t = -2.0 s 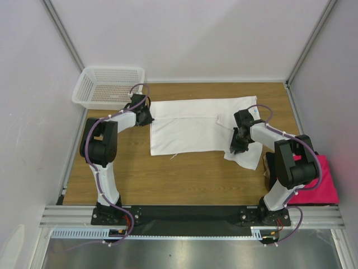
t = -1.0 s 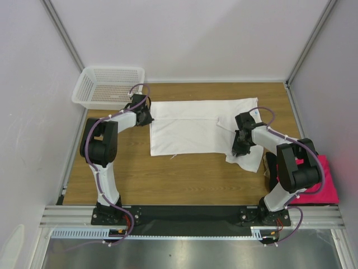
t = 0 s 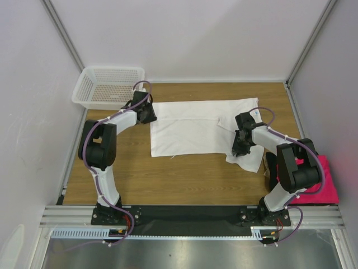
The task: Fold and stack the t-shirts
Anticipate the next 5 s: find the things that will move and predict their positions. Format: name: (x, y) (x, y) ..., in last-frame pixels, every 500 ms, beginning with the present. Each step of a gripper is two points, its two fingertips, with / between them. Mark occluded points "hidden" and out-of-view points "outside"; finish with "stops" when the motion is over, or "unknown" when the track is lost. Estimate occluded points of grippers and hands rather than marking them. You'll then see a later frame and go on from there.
robot's left gripper: (152, 120)/(156, 119) (156, 125)/(158, 124) (155, 124)/(157, 123) (155, 124)/(158, 123) (150, 130)/(160, 126) (147, 157)/(156, 152) (151, 155)/(152, 154) (148, 158)/(148, 158) (147, 154)/(154, 151) (152, 156)/(153, 156) (148, 158)/(148, 158)
robot's right gripper: (234, 154)/(237, 155) (234, 154)/(237, 155) (235, 155)/(237, 156) (236, 155)/(238, 156) (246, 129)/(259, 137) (252, 146)/(265, 155) (256, 152)/(267, 160) (255, 156)/(266, 165) (255, 156)/(266, 165) (255, 156)/(266, 165) (254, 159)/(265, 168)

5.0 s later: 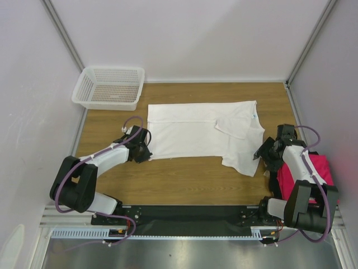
white t-shirt: (208, 134) (205, 135) (205, 135) (205, 135) (204, 134) (202, 128) (201, 124) (201, 122) stops
robot's left gripper: (148, 158)/(148, 158) (144, 158)/(144, 158) (144, 157)/(144, 157) (144, 157)/(144, 157) (143, 154)/(143, 154) (142, 142)/(142, 142) (143, 130)/(143, 130) (143, 126)/(143, 126) (144, 118)/(144, 118) stops
robot's right gripper: (255, 159)/(265, 168) (251, 164)/(260, 172) (249, 165)/(257, 172) (252, 167)/(252, 167) (254, 161)/(254, 161) (257, 142)/(257, 142) (255, 125)/(255, 125) (254, 116)/(254, 116) (252, 112)/(252, 112) (250, 113)/(250, 113) (249, 109)/(249, 109)

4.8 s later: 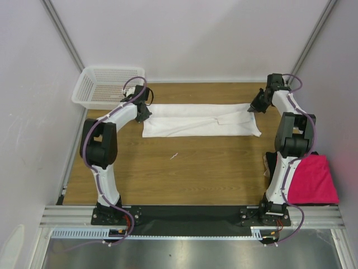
robot's left gripper: (144, 119)/(144, 119) (145, 117)/(145, 117) (144, 116)/(146, 115) (148, 109)/(160, 104) (171, 107)/(186, 104) (168, 115)/(181, 113) (161, 121)/(170, 120) (155, 120)/(164, 119) (151, 117)/(161, 115) (141, 115)/(149, 114) (141, 116)/(147, 114)
robot's right gripper: (249, 111)/(249, 111) (249, 109)/(249, 109) (245, 104)/(248, 107) (237, 102)/(245, 110) (232, 111)/(241, 123) (230, 110)/(238, 121) (232, 116)/(240, 125) (236, 123)/(239, 126) (237, 124)/(240, 126) (239, 126)/(242, 128) (239, 126)/(242, 128)

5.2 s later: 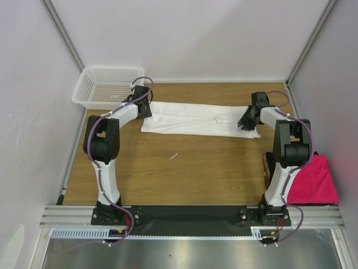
white t-shirt: (200, 119) (200, 119) (200, 119) (200, 119) (204, 120) (208, 120) stops
robot's left gripper: (142, 117)/(147, 116) (144, 113)/(144, 113) (142, 112)/(142, 112) (142, 113)/(144, 113) (140, 115)/(146, 114) (151, 113)/(157, 112) (152, 116)/(153, 116) (150, 114)/(150, 114) (151, 114)/(155, 113) (152, 114)/(155, 113) (152, 114)/(152, 114)
robot's right gripper: (239, 126)/(242, 128) (240, 126)/(242, 128) (240, 127)/(242, 128) (240, 127)/(242, 128) (245, 126)/(247, 128) stops

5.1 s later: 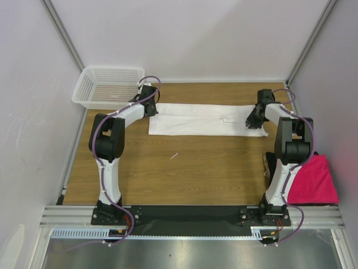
robot's left gripper: (151, 114)/(151, 114) (150, 114)/(150, 114) (148, 103)/(161, 102) (164, 107)/(179, 106) (167, 124)/(181, 124) (166, 126)/(180, 126) (166, 126)/(180, 126) (174, 109)/(189, 110) (206, 98)/(219, 98) (222, 101)/(232, 97) (227, 108)/(238, 104)
robot's right gripper: (248, 126)/(250, 127) (248, 126)/(250, 127) (242, 116)/(249, 123) (240, 113)/(246, 122) (238, 110)/(243, 119) (236, 99)/(241, 107) (229, 82)/(234, 90) (244, 85)/(251, 93) (248, 114)/(252, 118) (258, 122)/(260, 125) (258, 122)/(261, 125)

